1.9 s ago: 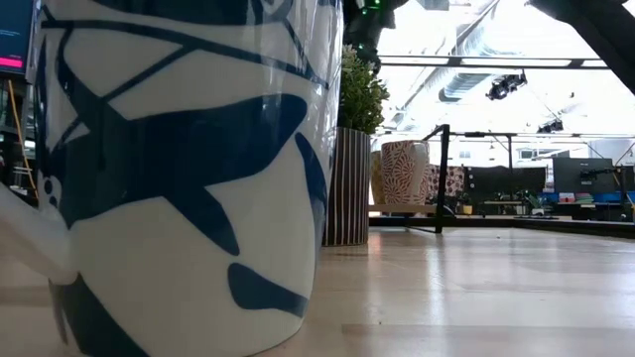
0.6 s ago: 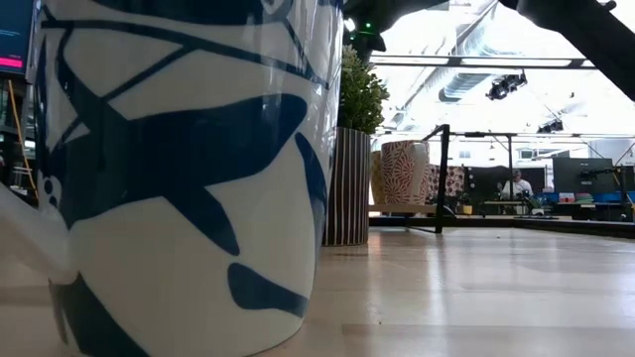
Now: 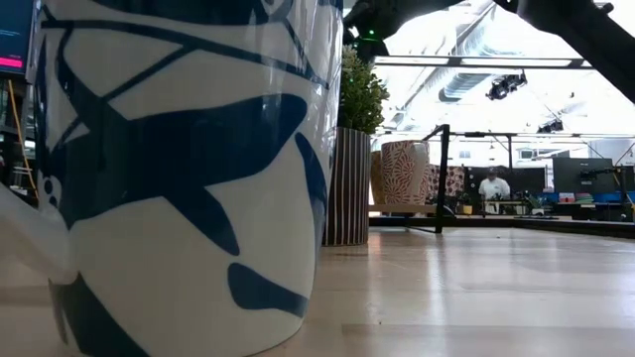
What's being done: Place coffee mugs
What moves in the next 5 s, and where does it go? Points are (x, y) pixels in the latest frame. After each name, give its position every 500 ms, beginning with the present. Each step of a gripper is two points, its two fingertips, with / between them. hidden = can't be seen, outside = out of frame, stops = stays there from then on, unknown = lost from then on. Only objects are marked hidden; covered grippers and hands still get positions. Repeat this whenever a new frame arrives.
robot's right gripper: (327, 158)/(327, 158) (332, 160)/(332, 160) (346, 163)/(345, 163) (351, 163)/(351, 164) (380, 119)/(380, 120) (393, 63)/(393, 65) (410, 16)/(410, 18) (500, 7)/(499, 9) (606, 21)/(597, 32) outside outside

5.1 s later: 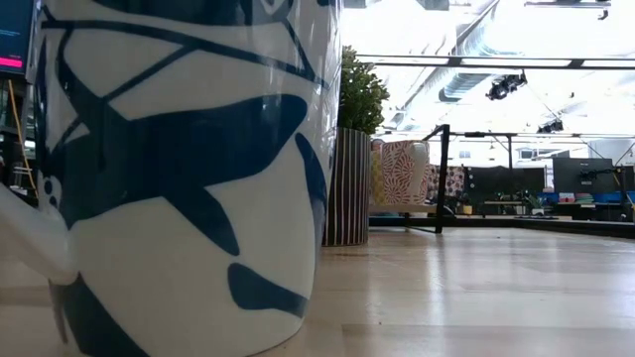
blue and white mug with round handle: hidden hidden hidden hidden (602, 138) (512, 109) (421, 81) (365, 80) (359, 124) (355, 155) (354, 164)
robot's right gripper: outside outside outside outside (630, 139)/(630, 139) (475, 56)/(475, 56) (386, 55)/(386, 55) (376, 97)/(376, 97) (372, 130)/(372, 130) (368, 141)/(368, 141) (368, 160)/(368, 160)

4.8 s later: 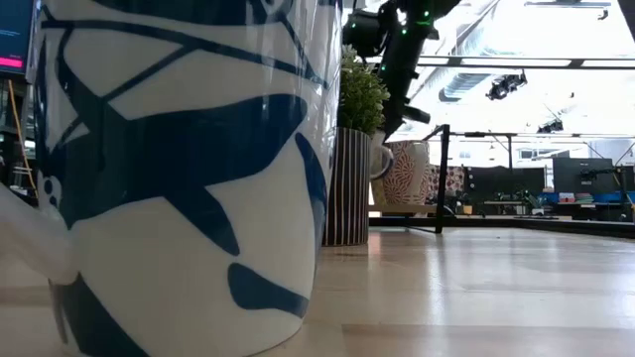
blue and white mug with round handle: (354, 161) (354, 169) (349, 169) (350, 169) (352, 172) (352, 174) (351, 175) (350, 175) (348, 175) (347, 175) hidden
robot's right gripper: (369, 152)/(369, 152) (370, 160)/(370, 160) (364, 158)/(364, 158) (365, 159)/(365, 159) (368, 164)/(368, 164) (365, 167)/(365, 167) (366, 167)/(366, 167) (360, 165)/(362, 165) (355, 164)/(361, 165) (355, 159)/(361, 160) (349, 136)/(354, 138)

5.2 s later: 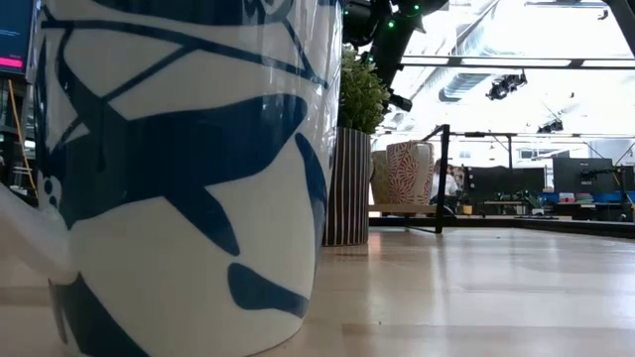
robot's right gripper: (350, 137)/(356, 138) (370, 141)/(376, 141) (395, 131)/(401, 130) (404, 140)/(410, 139) (401, 146)/(406, 146) (397, 147)/(403, 147) (395, 148)/(401, 147) (391, 146)/(397, 146) (341, 108)/(346, 111) (321, 120)/(327, 123) (331, 145)/(336, 147)

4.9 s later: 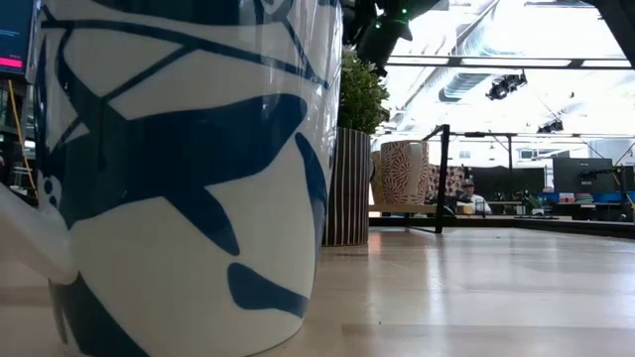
robot's right gripper: (327, 142)/(332, 145) (341, 149)/(347, 151) (342, 150)/(348, 151) (350, 152)/(356, 153) (350, 152)/(356, 153) (351, 152)/(356, 153) (349, 148)/(354, 149) (345, 118)/(350, 119) (348, 124)/(356, 126) (347, 134)/(355, 135) (346, 148)/(354, 148)

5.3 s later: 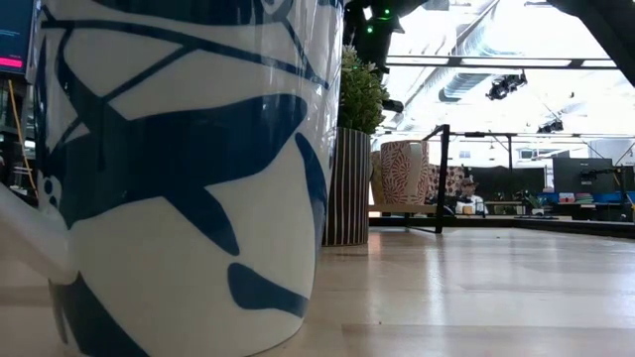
robot's right gripper: (347, 148)/(356, 149) (350, 152)/(353, 152) (352, 152)/(353, 152) (359, 153)/(360, 153) (359, 154)/(360, 154) (358, 154)/(359, 154) (358, 154)/(359, 154) (358, 154)/(359, 154) (357, 154)/(358, 154) (351, 153)/(357, 153) (351, 116)/(358, 117)

